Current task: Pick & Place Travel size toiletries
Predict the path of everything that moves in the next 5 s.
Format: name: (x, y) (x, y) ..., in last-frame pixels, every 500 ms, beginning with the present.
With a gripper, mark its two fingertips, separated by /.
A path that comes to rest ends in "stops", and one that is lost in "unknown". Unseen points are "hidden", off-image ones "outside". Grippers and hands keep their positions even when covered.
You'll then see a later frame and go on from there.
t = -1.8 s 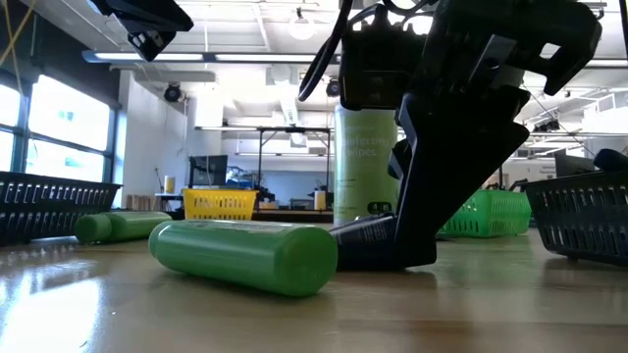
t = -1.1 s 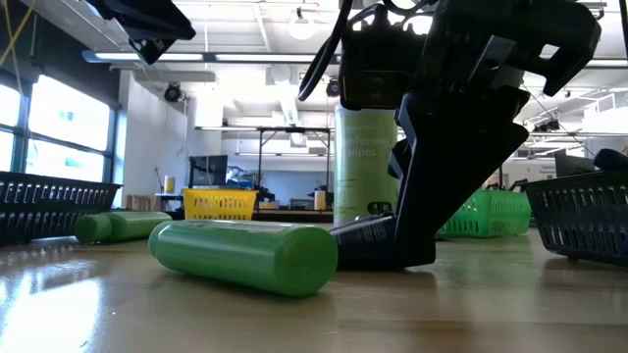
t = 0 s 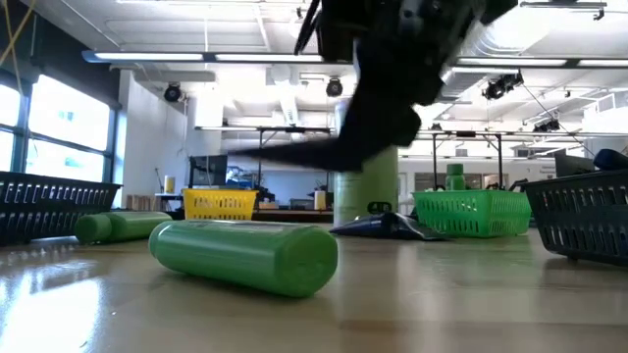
black toiletry tube: (298, 154) hidden hidden hidden hidden hidden hidden hidden hidden (32, 72) (18, 87)
robot's left gripper: outside outside outside outside outside outside outside outside outside (69, 31)/(69, 31) (41, 60)/(41, 60)
robot's right gripper: (335, 154)/(336, 167) (291, 10)/(300, 25) outside/(295, 7) outside outside/(298, 5) outside/(299, 9) outside/(299, 8) outside/(300, 9) outside outside outside

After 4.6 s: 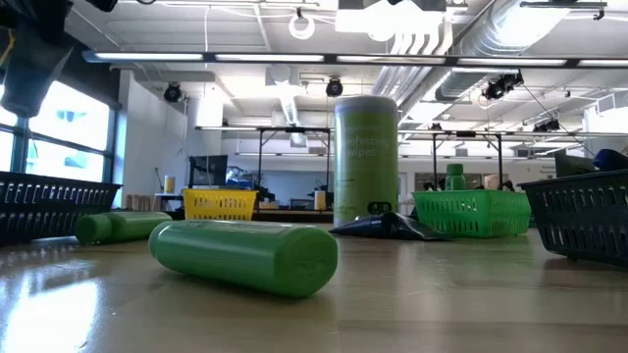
black toiletry tube: (32, 72) (15, 89) (7, 106) (8, 137) (14, 174) (25, 200) (31, 216) stops
robot's left gripper: (57, 42)/(57, 42) (35, 66)/(35, 66) (26, 82)/(26, 82) (37, 91)/(37, 90) (26, 94)/(31, 90) (32, 94)/(34, 90) (96, 87)/(96, 86) (161, 90)/(162, 89) (170, 146)/(171, 146) (142, 190)/(142, 190) (135, 203)/(136, 204)

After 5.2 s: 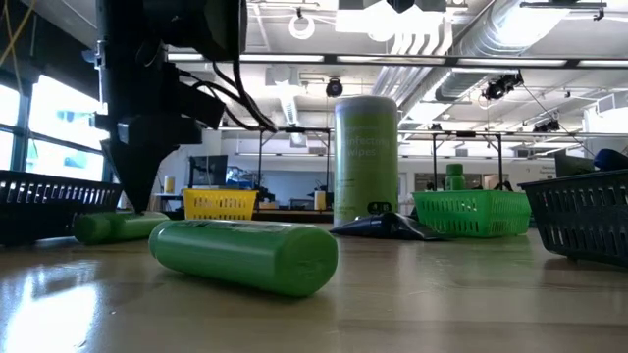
small green bottle: (124, 227) (131, 228) (133, 228) (134, 228) (134, 228) (138, 228) (149, 228) (161, 229) stops
robot's left gripper: (139, 206)/(140, 207) (173, 216)/(173, 216) (182, 179)/(182, 180) (145, 189)/(146, 189) (140, 196)/(141, 197) (141, 208)/(142, 208) (170, 214)/(171, 214) (164, 179)/(163, 179) (148, 167)/(147, 167) (161, 167)/(160, 167) (151, 125)/(151, 125)

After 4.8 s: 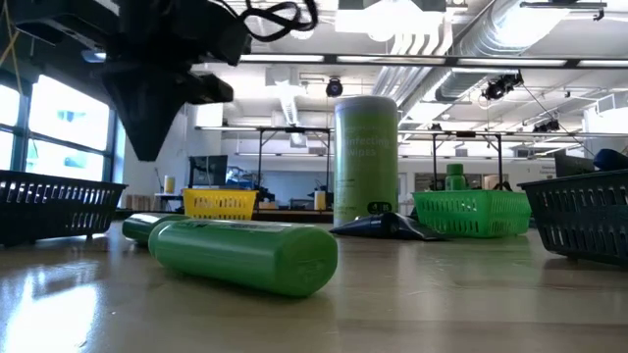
small green bottle: (163, 229) (163, 229) (163, 229) (163, 229) (163, 229) (163, 229) (163, 229) (163, 229) (158, 229) (149, 229) (144, 229)
robot's left gripper: (151, 160)/(151, 160) (153, 89)/(153, 89) (166, 107)/(166, 107) (177, 117)/(166, 116) (192, 119)/(156, 116) (190, 124)/(147, 116) (182, 169)/(126, 164) (184, 204)/(125, 202) (167, 234)/(97, 238) (162, 244)/(101, 250) (150, 247)/(112, 249)

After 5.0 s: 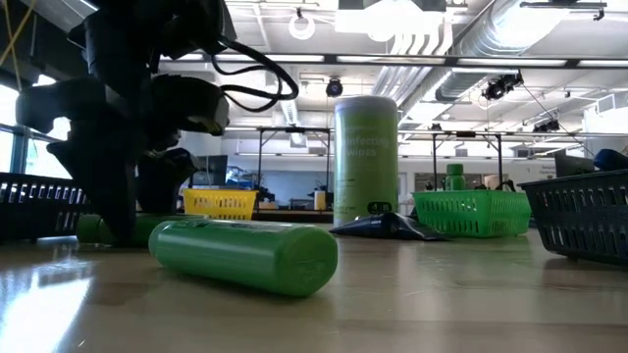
small green bottle: (143, 229) (143, 229) (147, 229) (153, 229) (158, 216) (170, 192) (202, 167) (277, 108) (327, 54) (337, 37) (333, 40)
robot's left gripper: (147, 248)/(110, 249) (135, 249)/(104, 251) (133, 250)/(107, 252) (132, 250)/(112, 251) (139, 238)/(119, 237) (170, 197)/(153, 192) (198, 176)/(184, 169) (271, 118)/(267, 108) (320, 63)/(324, 49) (329, 50)/(333, 35) (325, 54)/(327, 41)

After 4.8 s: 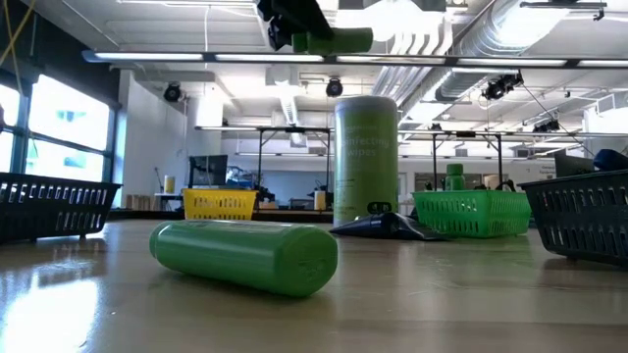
small green bottle: (333, 41) (334, 39) (336, 38) (338, 36) (338, 37) (338, 37) (337, 37) (336, 36) (336, 36) (336, 29) (357, 30)
robot's left gripper: (325, 54)/(327, 41) (324, 55)/(325, 42) (328, 51)/(330, 38) (330, 49)/(333, 36) (330, 49)/(333, 36) (330, 50)/(332, 36) (329, 51)/(332, 37) (327, 52)/(330, 38) (327, 53)/(330, 40) (324, 61)/(328, 43) (310, 39)/(313, 16)
robot's right gripper: outside outside/(446, 32) outside/(454, 34) (459, 53)/(473, 93) outside/(418, 44) (379, 5)/(376, 48) (343, 3)/(342, 45) (342, 17)/(341, 40) (342, 18)/(341, 38) (343, 6)/(342, 26) (344, 17)/(344, 36)

